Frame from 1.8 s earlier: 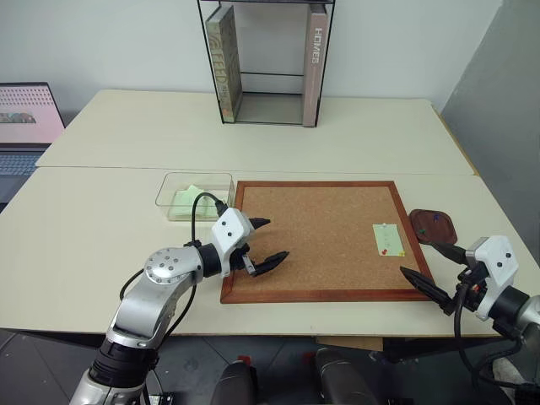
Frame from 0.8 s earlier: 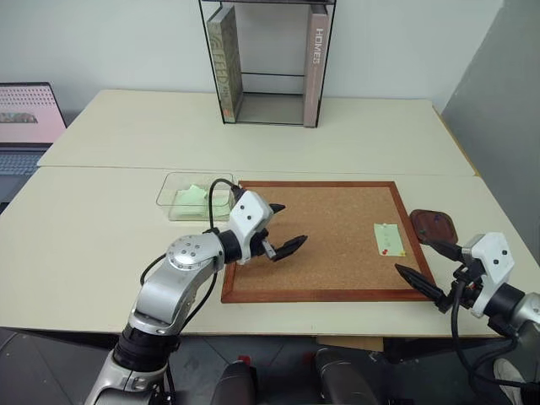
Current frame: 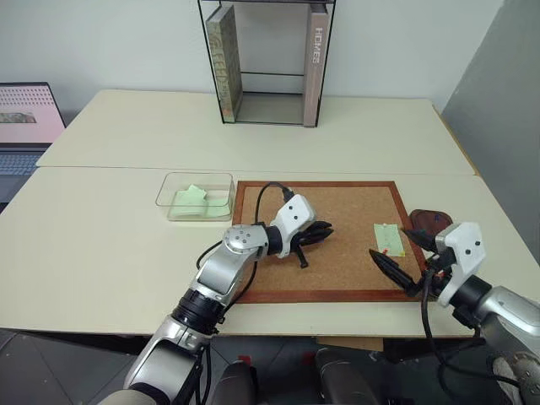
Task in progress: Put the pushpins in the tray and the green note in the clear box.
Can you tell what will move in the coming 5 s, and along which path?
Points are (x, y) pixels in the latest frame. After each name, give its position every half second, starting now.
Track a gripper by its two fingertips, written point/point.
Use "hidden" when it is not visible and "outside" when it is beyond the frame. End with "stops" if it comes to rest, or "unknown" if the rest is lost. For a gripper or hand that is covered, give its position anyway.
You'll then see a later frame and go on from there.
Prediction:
white pushpin: (384, 224) (384, 224) (384, 224) hidden hidden hidden hidden (427, 236) stops
left gripper: (332, 224)/(334, 230) (333, 236)/(335, 239) stops
right gripper: (369, 250)/(402, 229) (371, 234)/(401, 220) (373, 227)/(397, 217) (377, 223)/(389, 219) (380, 219)/(385, 218) (396, 207)/(399, 205) (415, 219)/(419, 217) (421, 228)/(433, 222) (411, 237)/(429, 231) (395, 250)/(418, 244) (398, 250)/(408, 247)

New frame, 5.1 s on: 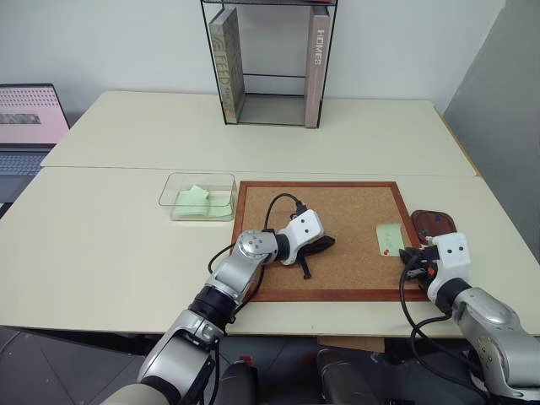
green paper note: (391, 240) (391, 240) (390, 240) (390, 240) (391, 240) (389, 239) (390, 239) (391, 239) (394, 210) (389, 202) (383, 195)
red pushpin: (386, 251) (386, 251) (386, 251) (386, 251) (386, 251) hidden (386, 251) (386, 250) (390, 224) (384, 217) (379, 209)
left gripper: (334, 239)/(336, 241) (335, 239)/(337, 241) (334, 239)/(336, 241) (335, 239)/(336, 241) (335, 239)/(337, 241) (334, 238)/(335, 241) (335, 239)/(336, 241) (336, 238)/(337, 240) (335, 238)/(337, 240) (334, 221)/(345, 227) (333, 205)/(353, 214)
right gripper: (399, 251)/(406, 248) (402, 248)/(406, 246) (423, 226)/(426, 224) (426, 227)/(432, 224) (434, 208)/(451, 208) (392, 237)/(414, 229) (380, 249)/(399, 241) (383, 249)/(388, 247) (387, 224)/(391, 221) (382, 216)/(385, 213) (377, 208)/(380, 206)

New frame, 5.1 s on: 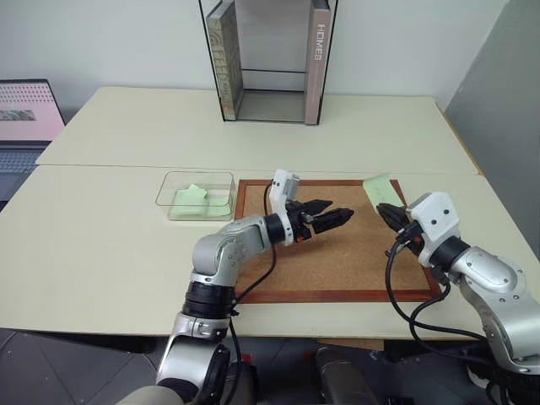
green paper note: (382, 193) (369, 197) (364, 191) (363, 193) (357, 194) (355, 192) (352, 193) (350, 194) (348, 192) (281, 184) (199, 179)
red pushpin: (378, 208) (364, 213) (361, 208) (359, 209) (359, 203) hidden hidden hidden (436, 222) hidden hidden
left gripper: (333, 202)/(354, 212) (356, 184)/(366, 186) (365, 192)/(371, 195) (363, 193)/(364, 196) (359, 193)/(360, 195) (357, 190)/(359, 192) (354, 191)/(355, 193) (352, 190)/(354, 193) (351, 189)/(353, 192) (284, 180)/(286, 182) (201, 173)/(204, 174)
right gripper: (375, 207)/(379, 204) (361, 213)/(364, 210) (359, 208)/(361, 206) (356, 209)/(359, 207) (355, 203)/(359, 201) (429, 214)/(433, 212) (432, 222)/(435, 219) (427, 213)/(445, 210) (422, 202)/(456, 197) (373, 199)/(401, 181) (312, 207)/(330, 177)

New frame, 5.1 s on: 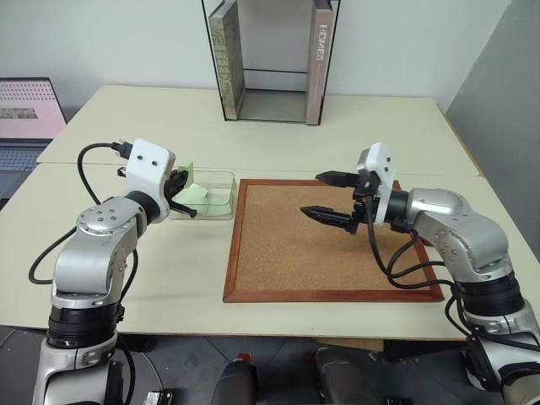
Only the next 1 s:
green paper note: (183, 178) (196, 192) (200, 200)
left gripper: (185, 171)/(187, 173) (185, 181)/(195, 186) (181, 170)/(211, 177)
right gripper: (300, 208)/(316, 176) (295, 227)/(305, 191) (297, 228)/(307, 191)

